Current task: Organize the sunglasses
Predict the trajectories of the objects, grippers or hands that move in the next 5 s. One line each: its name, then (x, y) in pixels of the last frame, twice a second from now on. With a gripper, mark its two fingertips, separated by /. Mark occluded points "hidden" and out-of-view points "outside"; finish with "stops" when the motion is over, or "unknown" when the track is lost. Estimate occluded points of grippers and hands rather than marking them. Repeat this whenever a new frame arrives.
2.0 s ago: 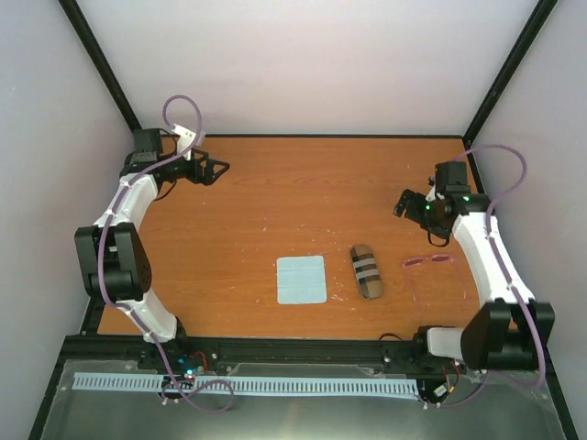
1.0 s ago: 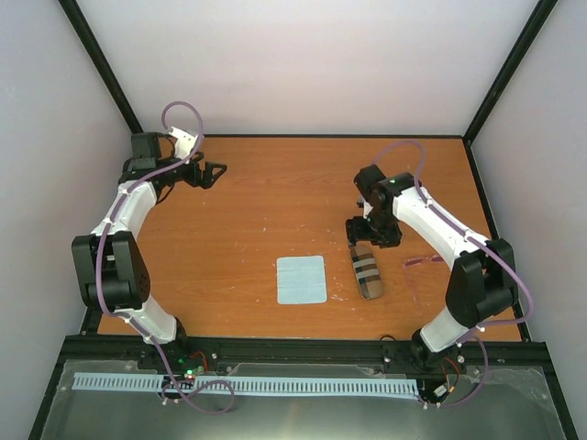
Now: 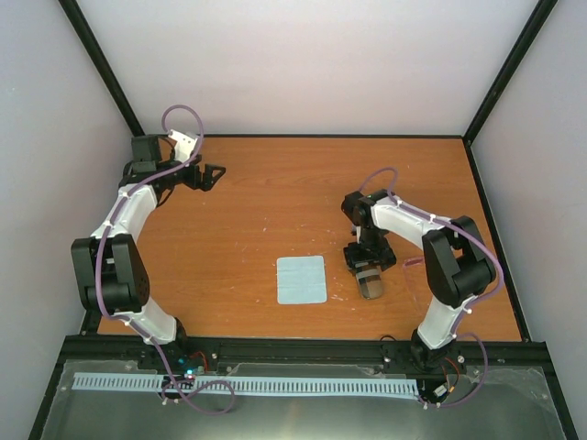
plaid glasses case: (366, 271) (366, 271) (366, 271) (323, 217) (290, 195) (272, 181) (269, 182) (271, 183) (274, 183) (277, 179) (276, 175)
robot's left gripper: (202, 158)/(225, 170) (201, 158)/(224, 170) (201, 158)/(224, 169) (224, 159)/(229, 163) (256, 165)/(257, 170) (264, 172)/(264, 177) (264, 175)/(264, 176) (264, 178)/(264, 178) (266, 180)/(266, 180) (264, 181)/(264, 181) (244, 160)/(252, 178)
robot's right gripper: (354, 275)/(381, 270) (355, 275)/(378, 271) (357, 274)/(376, 271) (312, 215)/(329, 216) (280, 186)/(291, 191) (266, 178)/(276, 182) (264, 180)/(274, 185) (266, 182)/(275, 187) (268, 182)/(279, 188) (272, 172)/(283, 179) (270, 177)/(280, 182)

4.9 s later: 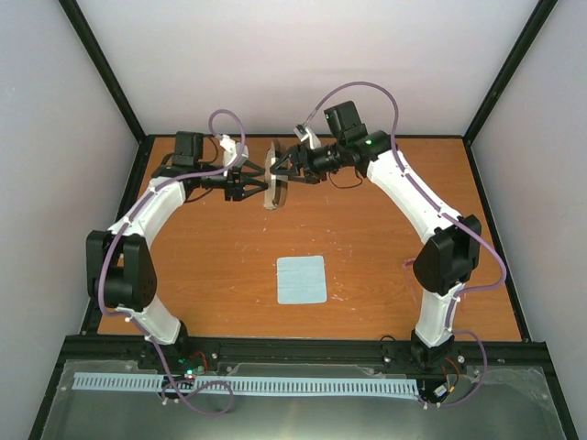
plaid glasses case: (276, 174) (275, 178) (286, 147) (276, 149) (274, 143) (275, 144) (275, 132) (297, 178) (298, 203) (303, 203) (304, 208)
robot's left gripper: (262, 171)/(265, 186) (234, 151)/(245, 169) (234, 144)/(245, 157) (236, 146)/(247, 155) (245, 151)/(253, 160) (253, 155)/(254, 156) (249, 132)/(250, 133) (279, 168)/(280, 170) (277, 192)/(279, 194) (284, 187)/(285, 189) (286, 193)/(287, 195)
robot's right gripper: (271, 172)/(283, 177) (272, 182)/(280, 185) (289, 155)/(292, 155) (282, 158)/(281, 158) (280, 153)/(279, 151) (279, 155)/(278, 152) (305, 168)/(317, 173) (356, 165)/(392, 171) (359, 180)/(395, 186) (362, 184)/(397, 191) (363, 184)/(398, 192)

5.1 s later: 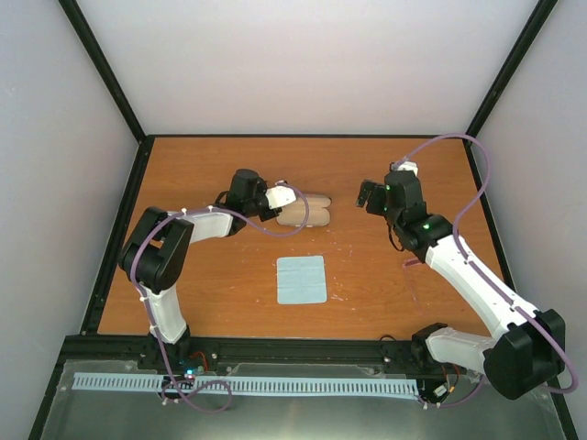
plaid glasses case: (304, 210) (301, 214) (298, 211) (298, 210) (297, 210) (296, 210) (289, 212) (286, 213) stops
robot's left gripper: (286, 194)/(287, 197) (283, 202)/(285, 208) (281, 201)/(284, 211) (271, 190)/(274, 196) (264, 199)/(264, 199) (257, 203)/(257, 203) (256, 204)/(256, 204) (257, 204)/(257, 205) (254, 210)/(254, 210) (267, 223)/(269, 226) (273, 242)/(274, 247)
robot's right gripper: (363, 184)/(399, 192) (364, 185)/(399, 194) (364, 187)/(399, 196) (343, 192)/(376, 198) (339, 183)/(340, 183) (328, 201)/(328, 201) (317, 212)/(318, 212) (314, 217)/(314, 217) (322, 223)/(323, 223) (326, 241)/(335, 241) (318, 260)/(328, 258)

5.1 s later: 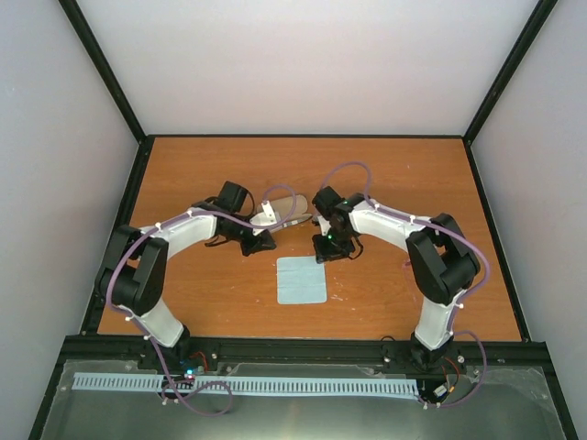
light blue cleaning cloth: (301, 280) (301, 280) (301, 280) (301, 280) (301, 280) (301, 280) (301, 280) (301, 280) (302, 278) (300, 270) (305, 263)
robot's left gripper: (274, 243)/(275, 248) (271, 241)/(272, 245) (270, 239)/(272, 244) (274, 244)/(276, 249) (277, 252)/(280, 259) (281, 257)/(284, 265) (281, 255)/(283, 262) (283, 256)/(284, 261) (284, 259)/(284, 260) (288, 244)/(288, 244) (288, 242)/(288, 242)
robot's right gripper: (318, 261)/(328, 259) (317, 262)/(328, 259) (317, 261)/(322, 260) (318, 261)/(319, 261) (319, 261)/(319, 261) (319, 261)/(319, 260) (319, 260)/(319, 260) (319, 261)/(320, 261) (320, 260)/(321, 260) (323, 253)/(323, 253) (323, 243)/(324, 243)

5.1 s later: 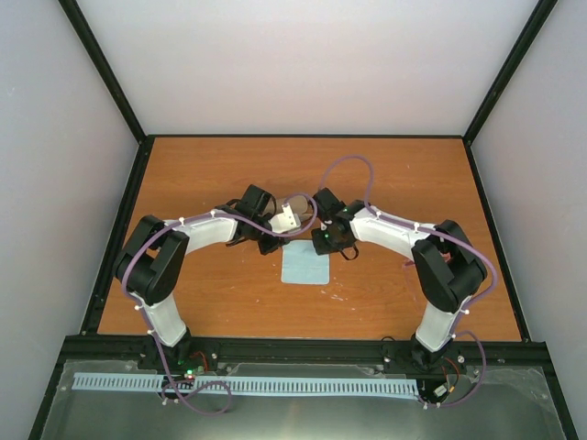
robot's left gripper: (288, 242)/(288, 242) (289, 243)/(289, 243) (288, 249)/(288, 249) (287, 254)/(287, 255) (287, 258)/(287, 258) (286, 258)/(287, 259) (289, 266)/(290, 269) (292, 271)/(292, 272) (290, 261)/(291, 265) (282, 243)/(284, 246) (281, 243)/(282, 246)
robot's right gripper: (325, 246)/(325, 246) (327, 251)/(327, 250) (326, 257)/(327, 257) (326, 267)/(327, 267) (325, 272)/(326, 272) (326, 279)/(330, 278) (325, 279)/(329, 278) (328, 282)/(333, 281) (325, 269)/(325, 269) (312, 268)/(312, 268) (305, 276)/(306, 276)

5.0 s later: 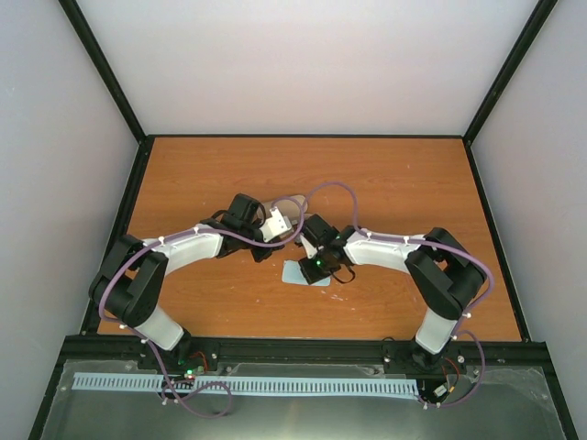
robot's left gripper: (281, 243)/(282, 246) (281, 254)/(283, 258) (283, 253)/(286, 261) (283, 260)/(285, 266) (278, 260)/(280, 265) (278, 260)/(280, 264) (278, 260)/(280, 266) (282, 258)/(285, 267) (290, 252)/(292, 262) stops
robot's right gripper: (306, 276)/(306, 276) (323, 263)/(332, 262) (325, 263)/(335, 262) (316, 255)/(317, 255) (300, 260)/(300, 260) (296, 266)/(297, 266) (296, 272)/(302, 270) (315, 256)/(329, 253) (323, 270)/(338, 268) (322, 270)/(334, 268) (327, 269)/(327, 269)

